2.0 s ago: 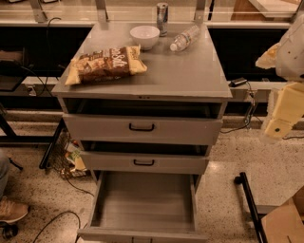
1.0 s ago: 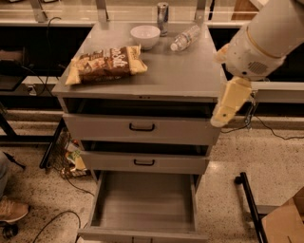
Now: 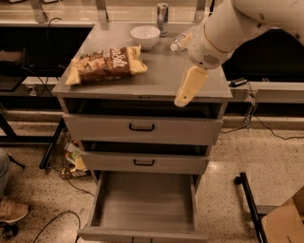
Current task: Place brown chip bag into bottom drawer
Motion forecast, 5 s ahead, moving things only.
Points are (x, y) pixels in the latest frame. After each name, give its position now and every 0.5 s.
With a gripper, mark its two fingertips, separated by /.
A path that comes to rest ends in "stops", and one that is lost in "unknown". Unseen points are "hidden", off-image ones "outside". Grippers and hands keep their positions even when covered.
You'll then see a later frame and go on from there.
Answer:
brown chip bag: (105, 65) (105, 65) (105, 65) (105, 65) (105, 65) (104, 65) (104, 65) (115, 66) (135, 70) (147, 74) (145, 75)
robot gripper: (180, 103)/(181, 44) (165, 90)/(169, 35) (152, 83)/(156, 31) (137, 81)/(140, 33) (129, 76)/(132, 40) (125, 71)/(127, 50) (120, 66)/(122, 59) (129, 59)/(131, 52) (146, 57)/(148, 51) (158, 59)/(160, 53) (156, 61)/(158, 55)

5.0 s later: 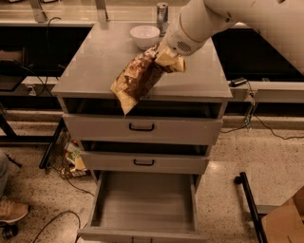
brown chip bag: (145, 75) (144, 91) (144, 101) (142, 107) (141, 121) (138, 164) (139, 192) (137, 195) stops
robot gripper: (156, 61)/(158, 55) (154, 75)/(156, 67) (152, 83)/(154, 75) (152, 89)/(154, 82) (153, 105)/(154, 97) (151, 151)/(152, 144) (149, 181)/(150, 174) (147, 186)/(148, 179) (145, 191)/(146, 184) (145, 192)/(146, 186) (145, 193)/(146, 187)

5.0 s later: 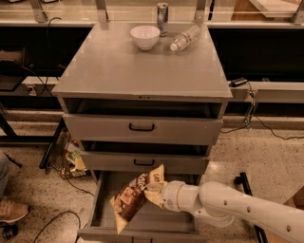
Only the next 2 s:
brown chip bag: (136, 196) (141, 196) (146, 195) (148, 198) (148, 198)
robot gripper: (145, 193)/(146, 187) (148, 194)/(150, 188) (151, 195)/(153, 190) stops

